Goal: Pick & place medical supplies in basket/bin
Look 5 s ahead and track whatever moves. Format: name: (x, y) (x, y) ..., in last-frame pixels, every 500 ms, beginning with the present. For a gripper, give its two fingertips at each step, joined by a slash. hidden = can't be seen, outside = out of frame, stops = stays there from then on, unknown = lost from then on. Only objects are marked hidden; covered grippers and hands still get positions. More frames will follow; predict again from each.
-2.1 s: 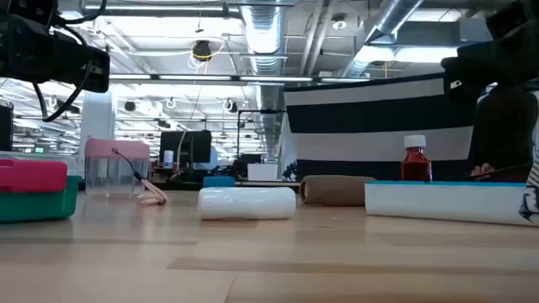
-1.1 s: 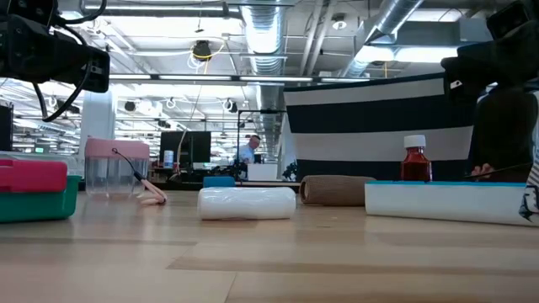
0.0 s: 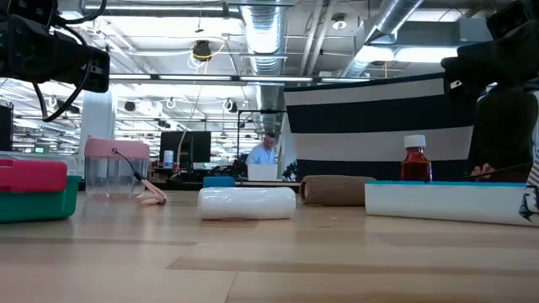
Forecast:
red medicine bottle with white cap: (416, 167) (416, 167) (416, 167) (416, 167) (416, 167) (416, 167) (416, 167) (416, 167) (419, 167) (406, 94) (393, 20)
robot's left gripper: (88, 55)/(88, 55) (88, 55)/(88, 55) (89, 50)/(89, 50) outside outside (126, 7)/(126, 7) (134, 27)/(133, 23) (137, 34)/(132, 21) (138, 36)/(132, 22) (138, 37)/(133, 23) (138, 43)/(133, 30)
robot's right gripper: (457, 56)/(443, 64) (457, 56)/(443, 64) (457, 56)/(443, 64) (457, 56)/(443, 64) (461, 10)/(447, 17) (451, 3)/(441, 10) (427, 56)/(415, 65) (405, 112)/(401, 117) (404, 153)/(407, 154) (404, 160)/(405, 161) outside

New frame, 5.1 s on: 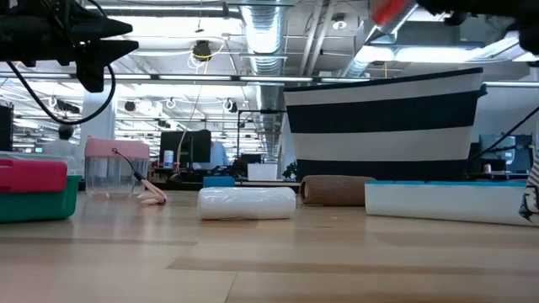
brown bandage roll: (338, 190) (338, 190) (338, 190) (338, 190) (338, 190) (338, 190) (338, 190) (336, 141) (333, 59) (332, 9) hidden
robot's left gripper: (138, 43)/(133, 30) (138, 43)/(133, 29) (139, 53)/(134, 40) (138, 58)/(134, 45) (138, 64)/(133, 52) (138, 65)/(133, 54) (137, 63)/(131, 53) (137, 66)/(131, 56) stops
robot's right gripper: outside (368, 74)/(376, 74) (349, 132)/(356, 131) (337, 122)/(348, 120) (333, 10)/(339, 15) (345, 8)/(333, 25) (335, 152)/(326, 152) (342, 207)/(336, 203) (328, 108)/(325, 111) outside/(346, 2) (366, 27)/(369, 28)

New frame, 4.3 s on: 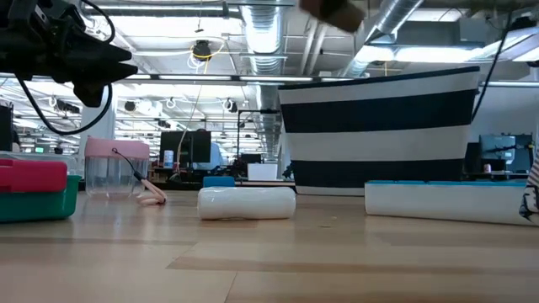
robot's left gripper: (137, 68)/(132, 57) (137, 69)/(132, 57) (137, 69)/(132, 57) (137, 69)/(132, 57) (136, 77)/(131, 66) (139, 74)/(138, 63) (135, 2)/outside outside (230, 48)/(236, 40) (247, 117)/(251, 114) (224, 131)/(228, 132)
robot's right gripper: (324, 15)/(323, 18) (363, 7)/(365, 9) (362, 69)/(365, 68) (351, 124)/(354, 122) (354, 130)/(358, 127) (351, 93)/(356, 91) outside outside outside outside outside

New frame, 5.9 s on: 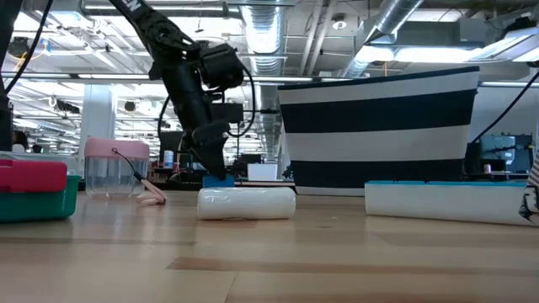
blue bandage roll: (219, 183) (258, 128) (298, 72) (330, 15) (344, 59) hidden hidden hidden hidden hidden hidden
white wrapped gauze roll: (247, 203) (247, 203) (247, 203) (247, 203) (247, 203) (247, 203) (247, 203) (247, 203) (247, 203) (247, 203) (265, 169)
robot's left gripper: (218, 180)/(222, 182) (213, 181)/(216, 183) (247, 162)/(249, 160) (328, 7)/(331, 4) (344, 71)/(348, 69) (338, 88)/(347, 85) (338, 49)/(346, 43) (278, 33)/(278, 17) (244, 116)/(243, 114) (230, 208)/(233, 212) (275, 181)/(276, 181)

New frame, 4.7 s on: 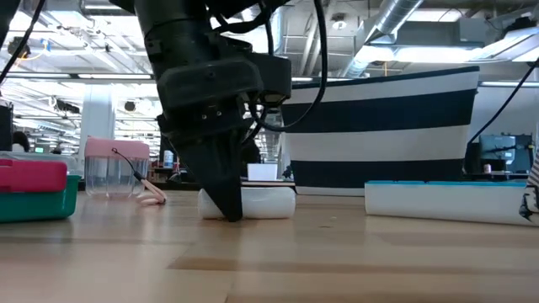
white wrapped gauze roll: (247, 203) (278, 147) (309, 91) hidden hidden hidden hidden hidden hidden hidden hidden
robot's left gripper: (228, 220)/(233, 225) (306, 99)/(309, 99) (331, 43)/(333, 42) (319, 100)/(326, 99) (316, 98)/(325, 97) (283, 21)/(290, 17) (232, 6)/(239, 0) outside outside (132, 30)/(134, 27) (135, 32)/(138, 28)
robot's right gripper: outside outside outside outside outside (379, 5)/(382, 6) (385, 2)/(384, 8) (360, 18)/(354, 25) outside (278, 27)/(277, 36) (215, 115)/(220, 119)

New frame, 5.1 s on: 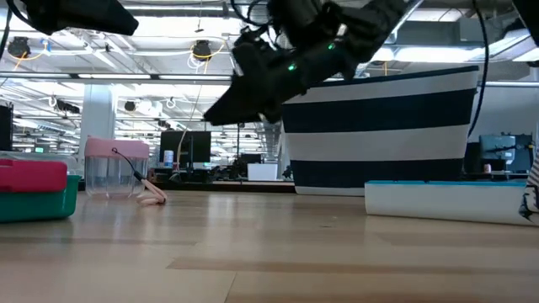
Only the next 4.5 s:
striped fabric basket: (379, 133) (374, 133) (370, 132) stops
robot's right gripper: (205, 117)/(210, 121) (152, 150)/(162, 152) (138, 179)/(153, 178) (137, 176)/(146, 177) (134, 177)/(135, 177) (131, 163)/(131, 163) (138, 171)/(146, 172) (143, 171)/(153, 171) stops

